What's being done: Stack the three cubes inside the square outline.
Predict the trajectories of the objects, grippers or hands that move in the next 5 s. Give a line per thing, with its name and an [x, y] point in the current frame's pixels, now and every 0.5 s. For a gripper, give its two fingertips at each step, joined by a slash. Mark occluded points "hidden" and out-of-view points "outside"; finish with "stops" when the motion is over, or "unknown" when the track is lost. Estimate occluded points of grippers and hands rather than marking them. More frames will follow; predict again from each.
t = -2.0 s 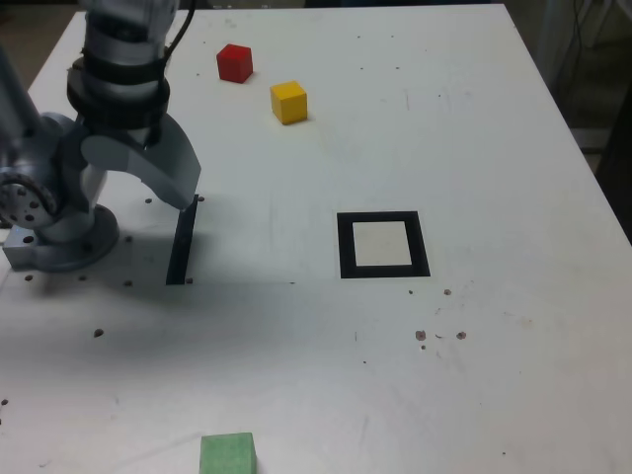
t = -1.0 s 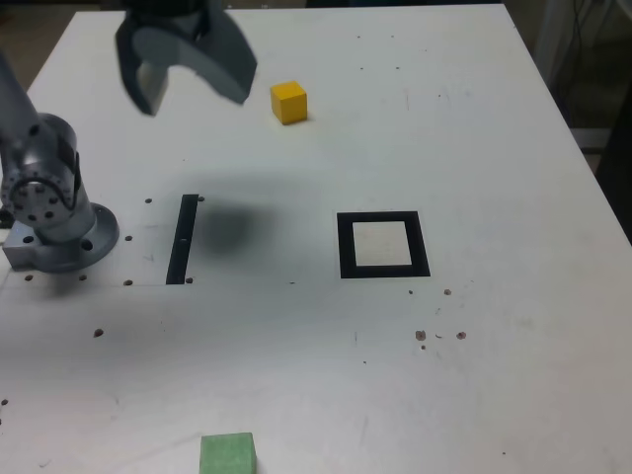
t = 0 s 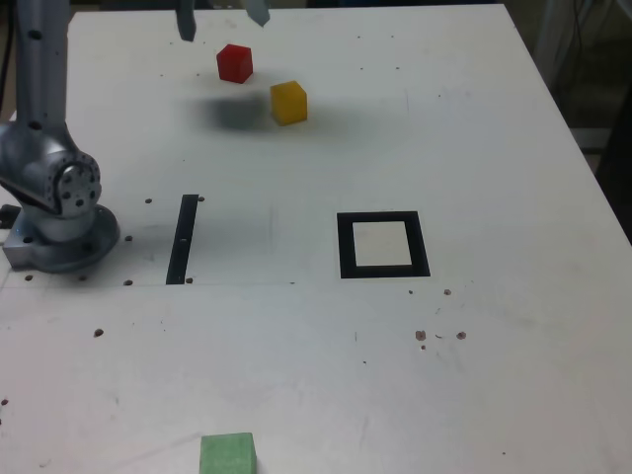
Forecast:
red cube: [235, 63] [235, 63] [235, 63] [235, 64] [234, 64] [233, 65] [238, 67] [247, 28] [272, 28] [317, 86] [355, 158]
gripper: [259, 40]/[192, 29] [243, 56]/[182, 46] [255, 61]/[196, 53] [262, 77]/[206, 67] [256, 81]/[214, 74] [248, 80]/[218, 76] [254, 81]/[226, 77] [263, 48]/[237, 45] [291, 39]/[261, 34] [335, 107]/[302, 99] [375, 180]/[341, 170]

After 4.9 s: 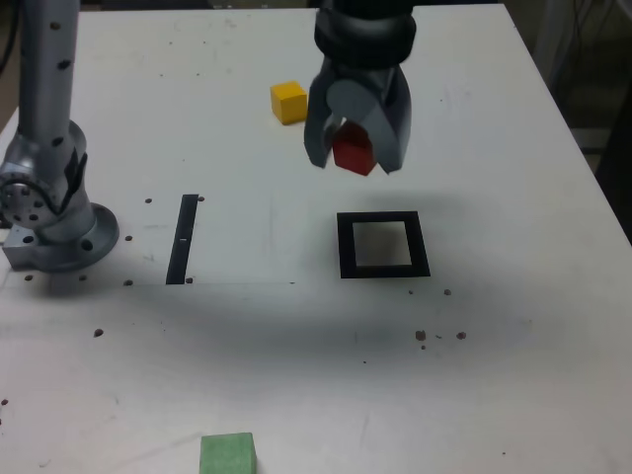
red cube: [354, 148] [358, 198] [380, 217] [375, 216] [370, 215] [378, 213] [381, 222] [385, 226] stops
gripper: [374, 167]/[339, 158] [378, 218]/[345, 205] [399, 238]/[364, 230] [398, 236]/[364, 234] [387, 231]/[354, 231] [393, 232]/[361, 234] [392, 241]/[360, 242] [421, 242]/[363, 243] [427, 244]/[361, 245] [426, 200]/[344, 203] [362, 90]/[283, 92]

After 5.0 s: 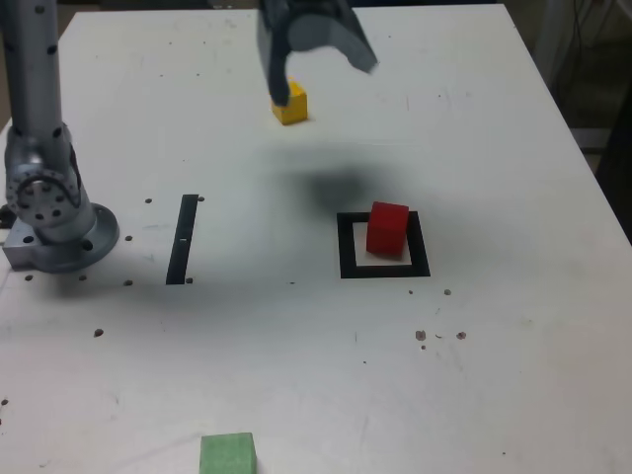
yellow cube: [288, 103] [288, 103] [288, 103] [291, 103] [294, 101] [313, 96] [364, 118] [387, 158] [375, 179] [380, 188] [388, 198]
gripper: [362, 90]/[283, 92] [315, 59]/[248, 61] [311, 106]/[259, 102] [300, 110]/[273, 110] [289, 117]/[276, 116] [306, 96]/[300, 96] [360, 102]/[353, 102] [379, 171]/[372, 169] [365, 190]/[359, 188] [370, 199]/[363, 198] [388, 214]/[370, 210]

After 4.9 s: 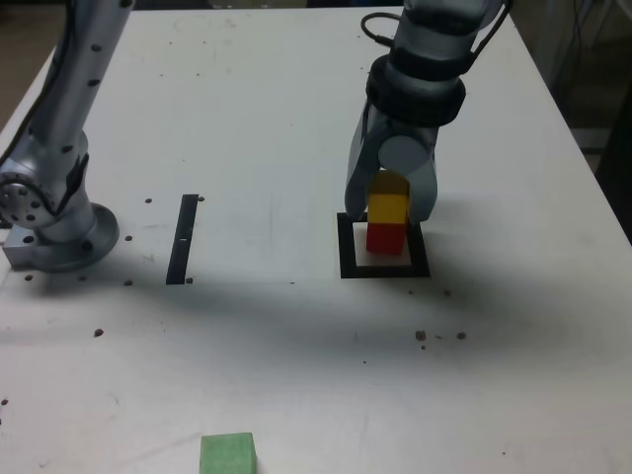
green cube: [228, 460] [228, 460] [228, 460] [228, 460] [228, 460] [228, 460] [228, 460] hidden [230, 463] [229, 468] [246, 439]
gripper: [382, 210]/[371, 207] [410, 223]/[367, 213] [440, 227]/[356, 204] [439, 174]/[347, 159] [333, 240]/[226, 222] [295, 421]/[170, 391] outside/[168, 445] outside [234, 465]/[210, 462] [228, 472]/[211, 469] [240, 443]/[231, 442]

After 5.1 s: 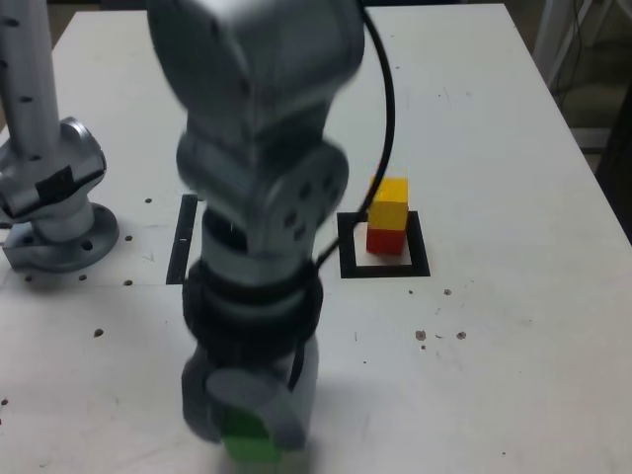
green cube: [251, 432] [304, 286] [350, 197] [383, 154] [383, 163] [384, 170] [385, 173] stops
gripper: [247, 421]/[238, 420] [300, 283]/[292, 281] [356, 175]/[351, 174] [373, 152]/[368, 151] [372, 161]/[367, 160] [385, 173]/[368, 170] [399, 176]/[371, 171] [411, 179]/[371, 171] [433, 182]/[368, 169] [448, 180]/[358, 162] [438, 113]/[334, 108]

